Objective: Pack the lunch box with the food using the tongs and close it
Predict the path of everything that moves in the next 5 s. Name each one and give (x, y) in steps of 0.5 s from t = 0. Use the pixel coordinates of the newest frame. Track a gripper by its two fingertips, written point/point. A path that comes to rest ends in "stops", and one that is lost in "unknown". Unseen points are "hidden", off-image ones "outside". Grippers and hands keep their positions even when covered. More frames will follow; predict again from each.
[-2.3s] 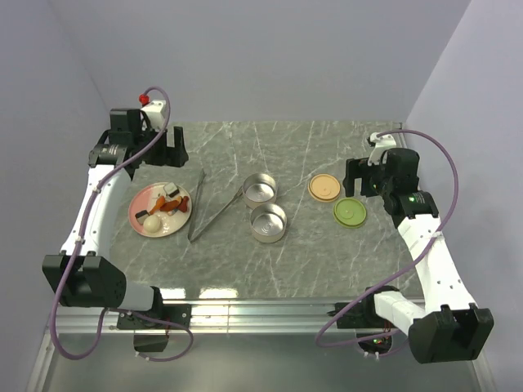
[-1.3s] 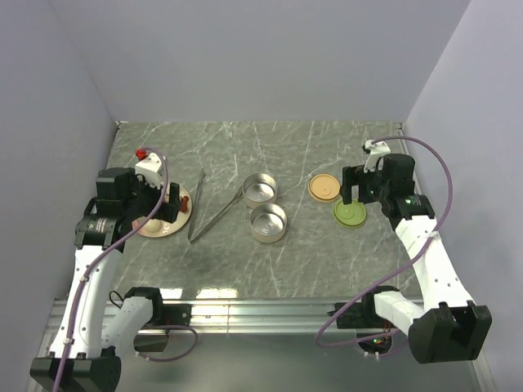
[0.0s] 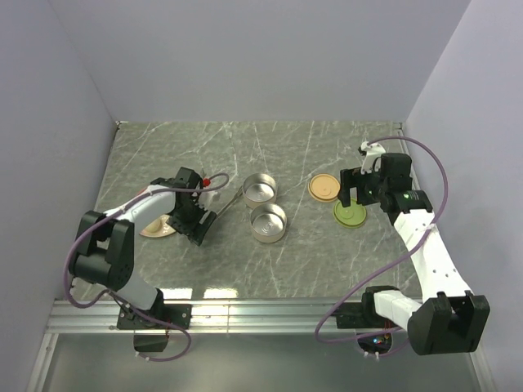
metal tongs: (211, 207) (211, 207) (215, 202) (219, 196) (218, 194) (214, 191) (211, 177) (211, 156) (214, 143) (222, 147) (226, 150)
robot's left gripper: (183, 233)/(200, 243) (189, 223)/(207, 233) (195, 211)/(215, 219) (201, 201)/(223, 209) (205, 199)/(222, 205) (205, 199)/(215, 202) (204, 183)/(213, 185) (207, 168)/(215, 170) (206, 146)/(214, 148) (218, 152)/(224, 154) (223, 158)/(230, 161)
robot's right gripper: (339, 195)/(365, 189) (339, 195)/(365, 189) (339, 195)/(365, 189) (339, 196)/(365, 190) (336, 195)/(361, 189) (329, 191)/(353, 185) (318, 177)/(338, 176) (292, 161)/(308, 166) (251, 148)/(265, 157) (225, 141)/(237, 154) (225, 143)/(228, 147)

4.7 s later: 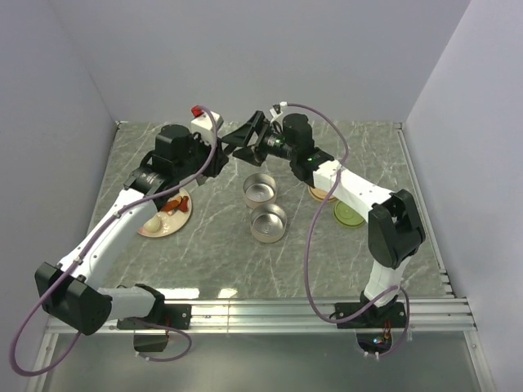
metal tongs: (225, 149) (228, 150) (228, 152) (225, 153) (218, 154) (204, 157) (175, 176) (148, 202) (134, 222) (131, 232) (131, 230)
robot's left gripper: (222, 155)/(228, 158) (223, 158)/(230, 162) (223, 160)/(234, 166) (222, 160)/(231, 164) (214, 162)/(223, 165) (197, 162)/(211, 169) (163, 183)/(179, 193) (126, 213)/(141, 221) (116, 234)/(129, 241) (115, 243)/(128, 249) (112, 238)/(125, 244)
robot's right gripper: (223, 139)/(233, 153) (225, 142)/(227, 146) (225, 144)/(227, 148) (224, 145)/(226, 149) (225, 142)/(233, 155) (253, 143)/(265, 153) (274, 155)/(289, 157) (278, 172)/(295, 170) stops

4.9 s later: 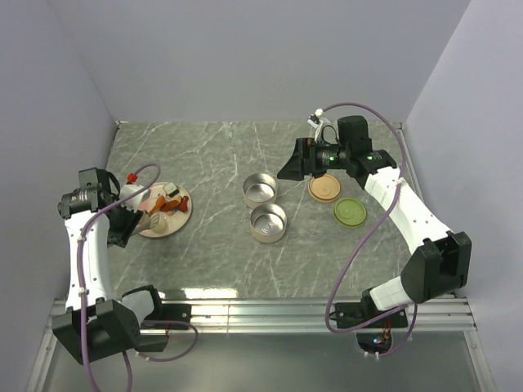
metal tongs: (131, 230) (133, 229) (133, 228) (134, 226) (133, 225) (165, 215) (205, 202) (226, 205) (233, 209) (228, 202) (182, 192)
round white bun: (157, 220) (158, 218) (157, 218) (156, 216) (155, 215) (192, 206) (240, 195) (260, 201) (263, 217) (261, 220) (260, 219)
robot's left gripper: (112, 238)/(125, 245) (115, 237)/(127, 243) (118, 234)/(132, 240) (120, 231)/(135, 236) (123, 231)/(134, 235) (121, 220)/(132, 224) (189, 200)/(196, 209) (225, 206)/(230, 214) (221, 210)/(227, 220) (219, 206)/(228, 219) (168, 190)/(183, 199)
robot's right gripper: (278, 175)/(293, 172) (278, 175)/(293, 172) (278, 175)/(293, 172) (278, 174)/(293, 172) (278, 174)/(294, 172) (278, 174)/(294, 172) (292, 169)/(308, 169) (312, 164)/(329, 166) stops

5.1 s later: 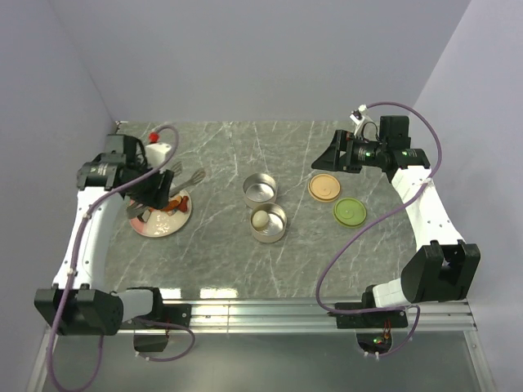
metal tongs: (166, 189) (122, 211) (119, 222) (116, 222) (135, 204) (189, 195) (228, 207) (234, 212) (236, 216) stops
black and white sushi piece: (144, 215) (144, 215) (144, 215) (143, 214) (166, 192) (228, 188) (267, 209) (269, 218) (268, 223) (268, 229) (269, 230)
robot's left gripper: (151, 196)/(167, 203) (97, 222)/(116, 225) (101, 232)/(118, 236) (105, 233)/(116, 235) (106, 216)/(115, 218) (182, 197)/(187, 203) (225, 214)/(229, 220) (222, 214)/(226, 221) (224, 218)/(227, 225) (228, 220)/(230, 227) (228, 218)/(231, 228)

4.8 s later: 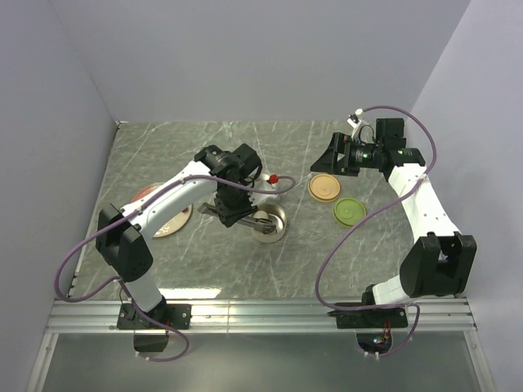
metal tongs: (238, 218) (240, 215) (228, 195) (168, 180) (146, 179) (150, 182) (153, 184) (153, 184) (149, 182) (173, 173) (217, 194)
black and white sushi piece: hidden hidden (172, 190) (172, 190) (172, 190) (172, 190) (172, 190) (172, 190) (170, 183) (208, 166) (257, 194)
robot's left gripper: (228, 218)/(230, 226) (228, 217)/(231, 228) (224, 194)/(229, 206) (147, 180)/(161, 188) (128, 181)/(141, 190) (129, 180)/(140, 191) (132, 181)/(142, 192) (136, 186)/(142, 193) (135, 188)/(143, 194) (155, 178)/(162, 183) (221, 202)/(224, 210)

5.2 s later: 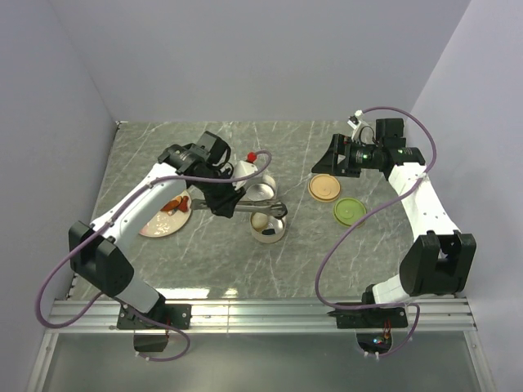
metal tongs: (239, 207) (236, 207) (239, 208) (238, 207) (230, 190) (212, 176) (205, 182) (185, 188) (194, 189) (205, 190) (177, 185)
robot's left gripper: (229, 207)/(232, 215) (226, 206)/(229, 214) (229, 206)/(231, 215) (229, 205)/(232, 220) (223, 190)/(229, 204) (195, 183)/(206, 193) (197, 189)/(209, 197) (172, 196)/(184, 201) (178, 197)/(189, 203) (205, 197)/(213, 207) (142, 200)/(155, 206)
robot's right gripper: (313, 169)/(329, 172) (313, 170)/(329, 172) (313, 170)/(329, 173) (313, 171)/(329, 173) (313, 172)/(330, 174) (317, 176)/(336, 177) (339, 191)/(361, 184) (344, 195)/(367, 186) (351, 207)/(372, 198) (352, 209)/(373, 200) (348, 209)/(368, 201)

